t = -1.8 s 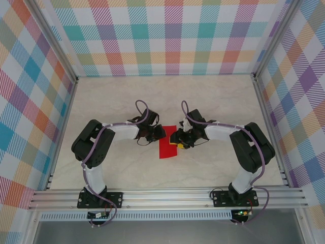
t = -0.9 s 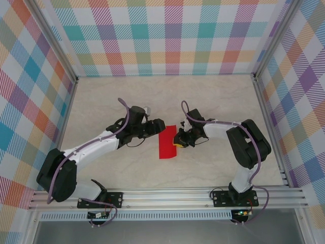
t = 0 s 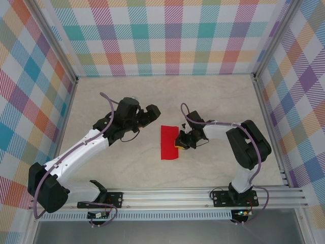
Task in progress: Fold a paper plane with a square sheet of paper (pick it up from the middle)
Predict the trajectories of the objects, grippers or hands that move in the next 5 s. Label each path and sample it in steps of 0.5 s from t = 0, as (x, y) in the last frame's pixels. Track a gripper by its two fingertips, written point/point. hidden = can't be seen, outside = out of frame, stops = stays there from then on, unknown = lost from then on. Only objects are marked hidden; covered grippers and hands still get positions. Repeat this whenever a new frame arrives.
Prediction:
robot's left gripper: (145, 122)/(158, 112) (142, 122)/(157, 113) (147, 139)/(159, 136) (165, 151)/(175, 157) (169, 149)/(177, 155) (172, 152)/(173, 152) (173, 155)/(173, 155) stops
robot's right gripper: (175, 146)/(176, 147) (175, 146)/(176, 147) (175, 145)/(176, 146) (172, 141)/(174, 142) (173, 141)/(174, 142) (173, 141)/(176, 143) (177, 137)/(183, 139) (174, 135)/(178, 136) (174, 133)/(179, 134) (170, 137)/(174, 138) (170, 138)/(173, 139)

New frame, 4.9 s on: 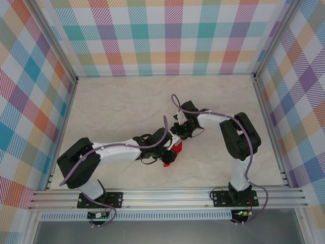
robot's left gripper: (175, 157)/(175, 157) (173, 157)/(173, 157) (172, 156)/(173, 156) (170, 155)/(170, 156) stops
robot's right gripper: (169, 138)/(173, 139) (170, 134)/(173, 134) (170, 140)/(173, 140) (171, 140)/(174, 140) (171, 140)/(173, 141) (171, 140)/(173, 141) (171, 140)/(174, 141) (172, 140)/(175, 140) (180, 147)/(182, 148) (170, 162)/(171, 162) (164, 162)/(164, 162)

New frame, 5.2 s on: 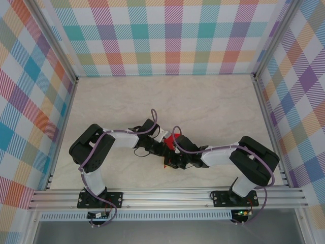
robot's right gripper: (164, 163)/(164, 163) (164, 163)/(164, 163) (164, 164)/(164, 165) (163, 164)/(164, 164) (163, 166)/(164, 166) (169, 157)/(169, 157) (168, 158)/(168, 158) (167, 159)/(167, 159) (169, 159)/(169, 159) (170, 158)/(170, 158) (174, 156)/(174, 156)

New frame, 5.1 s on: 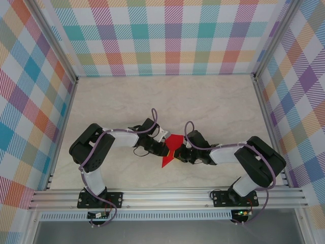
robot's left gripper: (168, 155)/(169, 155) (168, 155)/(169, 155) (168, 155)/(169, 155) (168, 155)/(169, 155) (168, 155)/(169, 155) (168, 154)/(169, 155) (161, 145)/(167, 146) (165, 151)/(167, 151) stops
robot's right gripper: (174, 156)/(174, 156) (177, 151)/(177, 151) (178, 153)/(178, 153) (179, 150)/(180, 150) (179, 146)/(179, 146) (180, 150)/(180, 150) (177, 147)/(177, 148) (173, 152)/(174, 152) (173, 152)/(174, 152) (176, 149)/(177, 150) (178, 148)/(179, 149)

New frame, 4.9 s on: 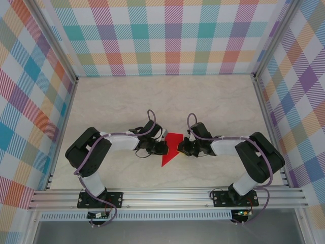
robot's right gripper: (178, 150)/(178, 150) (180, 147)/(180, 148) (177, 155)/(178, 155) (164, 162)/(164, 162) (160, 163)/(160, 163) (171, 152)/(171, 152) (174, 150)/(175, 151) (180, 144)/(184, 147) (178, 145)/(182, 149) stops

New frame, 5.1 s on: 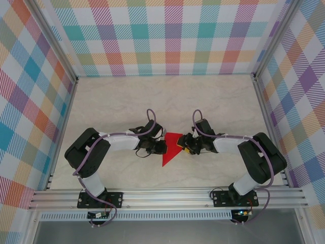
robot's left gripper: (165, 152)/(166, 152) (164, 151)/(166, 152) (161, 147)/(168, 148) (164, 158)/(172, 161) (164, 157)/(170, 159) (165, 158)/(168, 159) (165, 158)/(167, 159) (164, 160)/(165, 160) (165, 158)/(166, 158) stops
robot's right gripper: (177, 145)/(182, 148) (176, 144)/(179, 147) (175, 144)/(176, 145) (174, 145)/(175, 146) (174, 146)/(175, 146) (174, 146)/(175, 146) (174, 146)/(175, 147) (175, 143)/(177, 145) (179, 139)/(183, 141) (177, 144)/(179, 145) (169, 147)/(171, 147)

